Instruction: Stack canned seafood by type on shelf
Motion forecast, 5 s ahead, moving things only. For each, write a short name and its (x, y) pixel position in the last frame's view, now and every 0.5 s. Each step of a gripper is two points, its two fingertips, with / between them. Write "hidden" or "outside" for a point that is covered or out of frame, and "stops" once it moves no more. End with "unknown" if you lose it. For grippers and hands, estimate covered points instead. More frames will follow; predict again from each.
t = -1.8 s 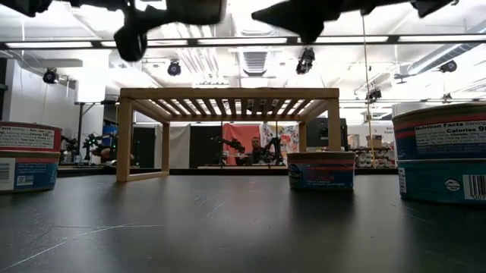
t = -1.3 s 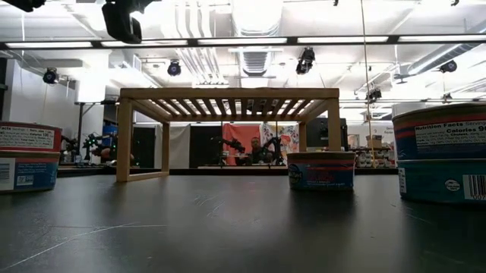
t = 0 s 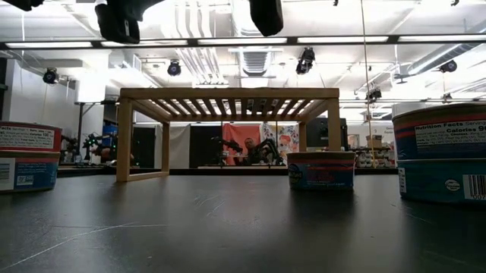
dark blue seafood can with barcode: hidden hidden hidden hidden (220, 19) (242, 31) (258, 44) (266, 56) (267, 62) (265, 65) (263, 68)
left gripper: outside outside outside outside outside (154, 16)/(152, 17) (161, 10)/(159, 12) (171, 17)/(168, 20) (175, 24)/(172, 27) stops
right gripper: outside outside (191, 0)/(197, 2) (212, 2)/(213, 17) (232, 4)/(228, 33) (249, 22)/(247, 42) (266, 34)/(264, 51) (275, 44)/(273, 61) (276, 52)/(274, 67) (274, 56)/(272, 70) (273, 60)/(270, 74)

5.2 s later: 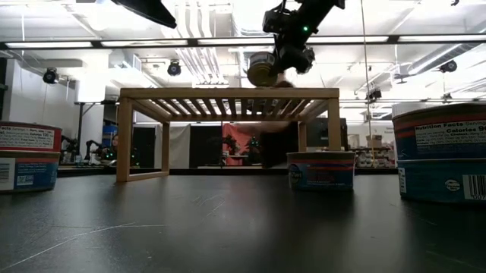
dark blue seafood can with barcode: (263, 69) (262, 71) (261, 73) (260, 75) (260, 75) (260, 76) stops
left gripper: (176, 24)/(174, 28) (176, 24)/(174, 28) (176, 24)/(174, 28) (176, 24)/(174, 28) (176, 24)/(174, 28) (176, 24)/(174, 28) (180, 25)/(178, 29) (186, 25)/(183, 31) (190, 24)/(187, 31) stops
right gripper: (273, 62)/(270, 75) (272, 69)/(269, 74) (271, 75)/(269, 74) (270, 81)/(268, 73) (271, 83)/(268, 74) stops

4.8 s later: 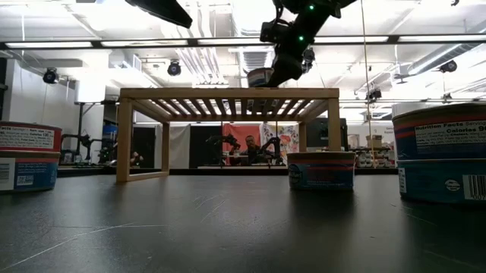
left gripper: (192, 21)/(188, 28) (192, 21)/(188, 28) (192, 21)/(188, 28) (192, 21)/(188, 28) (192, 21)/(188, 28) (192, 22)/(188, 28) (191, 24)/(188, 28) (191, 25)/(188, 30) (191, 26)/(188, 30) (188, 33)/(186, 37) (175, 47)/(173, 50)
right gripper: (268, 86)/(267, 80) (267, 84)/(267, 79) (262, 84)/(264, 80) (261, 78)/(264, 78) (263, 62)/(266, 63) (263, 60)/(266, 61) (272, 84)/(275, 85) (271, 84)/(274, 84) (269, 84)/(272, 85) (270, 75)/(273, 76) (267, 53)/(270, 56)

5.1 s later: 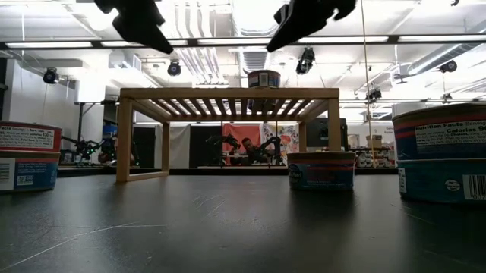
red albacore tuna can: (15, 137) (15, 137) (15, 137) (15, 137) (15, 137) (15, 137) (15, 137) (15, 137) (23, 132) (30, 128) hidden
left gripper: (172, 50)/(169, 53) (150, 50)/(147, 54) (49, 69)/(48, 68) (21, 98)/(37, 93) (51, 104)/(55, 102) (49, 121)/(55, 118) (14, 105)/(24, 105) (43, 86)/(49, 84) (44, 107)/(50, 106) (45, 129)/(51, 127) (43, 128)/(50, 126)
right gripper: (267, 49)/(270, 52) (289, 64)/(293, 68) (295, 68)/(299, 72) (285, 59)/(289, 64) (284, 57)/(288, 63) (283, 55)/(286, 61) (282, 53)/(286, 59) stops

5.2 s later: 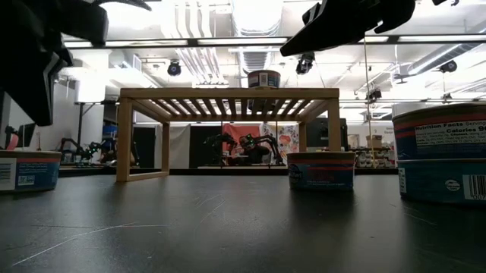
red albacore tuna can: hidden hidden hidden hidden hidden hidden hidden (57, 174) (74, 174) (102, 175) (127, 176)
left gripper: (42, 125)/(49, 124) (36, 128)/(42, 127) (26, 139)/(31, 139) (12, 159)/(18, 159) (41, 163)/(48, 162) (48, 163)/(54, 162) (36, 161)/(43, 161) (59, 164)/(64, 163) (86, 166)/(91, 165) (120, 167)/(126, 166) (158, 156)/(164, 153)
right gripper: (280, 50)/(284, 56) (280, 51)/(284, 57) (284, 59)/(288, 65) (288, 66)/(291, 72) stops

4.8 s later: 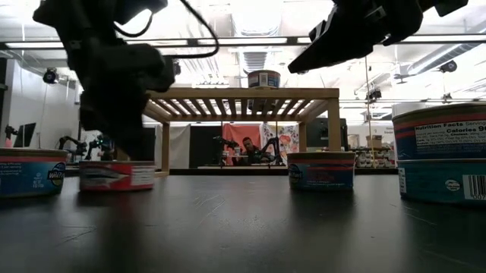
red albacore tuna can: (117, 176) (143, 177) stops
left gripper: (143, 167)/(149, 165) (181, 140)/(187, 136) (179, 89)/(184, 85) (191, 8)/(187, 17) (133, 88)/(137, 88) (126, 124)/(132, 120) (144, 132)/(150, 127) (155, 141)/(163, 134) (154, 146)/(164, 137) (140, 150)/(153, 142) (128, 146)/(141, 139)
right gripper: (288, 67)/(292, 73) (285, 61)/(289, 66) (276, 29)/(280, 36) (286, 13)/(290, 22) (255, 55)/(260, 63) (207, 91)/(212, 97) (179, 116)/(184, 121) (173, 134)/(178, 140) (166, 133)/(171, 140) (162, 145)/(168, 150) (163, 157)/(169, 161)

